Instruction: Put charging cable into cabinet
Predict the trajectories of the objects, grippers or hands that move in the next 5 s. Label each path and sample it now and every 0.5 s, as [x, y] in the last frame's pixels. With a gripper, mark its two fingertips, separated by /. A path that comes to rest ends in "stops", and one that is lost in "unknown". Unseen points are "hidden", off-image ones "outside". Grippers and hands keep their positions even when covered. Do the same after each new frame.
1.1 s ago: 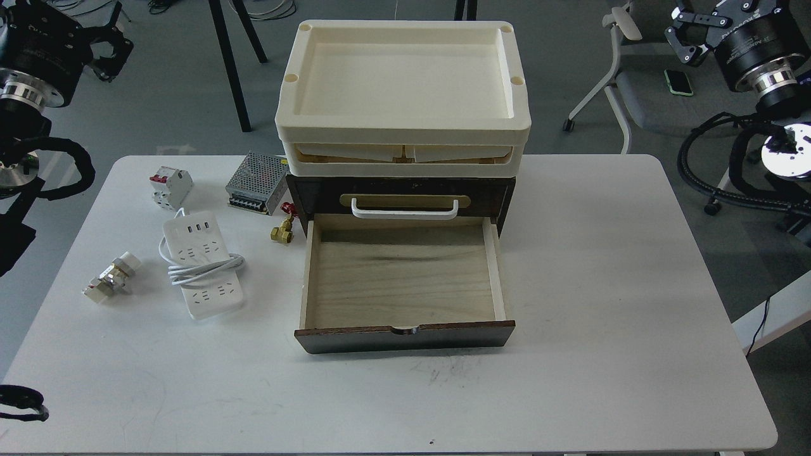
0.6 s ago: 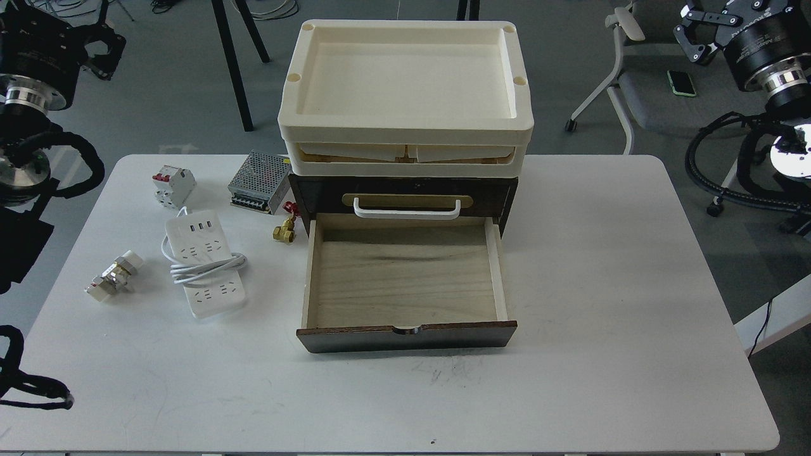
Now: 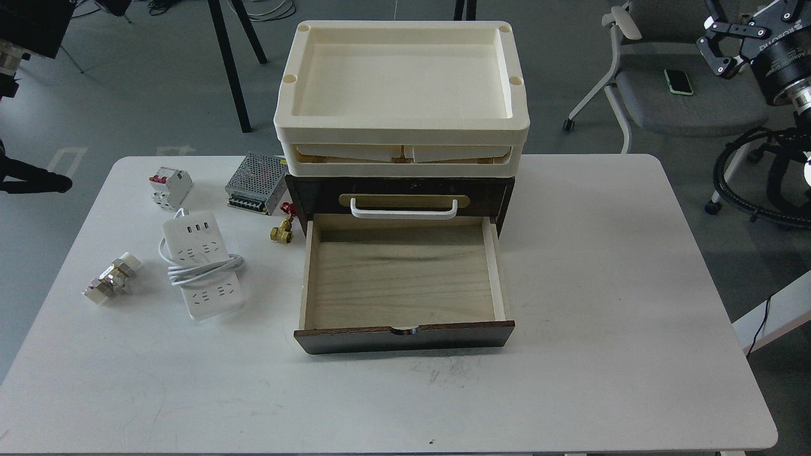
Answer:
white power strip with coiled cable: [204, 265] [204, 265] [204, 265] [204, 265] [204, 265] [238, 264] [301, 263] [365, 262] [370, 267] [374, 270] [389, 282]
robot's left gripper: outside [199, 231]/[162, 209] [222, 264]/[189, 238] [231, 278]/[209, 260] [227, 267]/[217, 259] [225, 257]/[225, 257] [222, 216]/[222, 216] [356, 219]/[356, 219] [371, 234]/[371, 234] [374, 232]/[370, 234] [398, 236]/[377, 248]
robot's right gripper: outside/[714, 2] outside/[765, 29] outside/[791, 29] outside/[789, 34] outside/[785, 45] outside/[790, 45] outside/[791, 49] outside/[793, 47] outside/[793, 50] outside/[790, 54] outside/[790, 62]

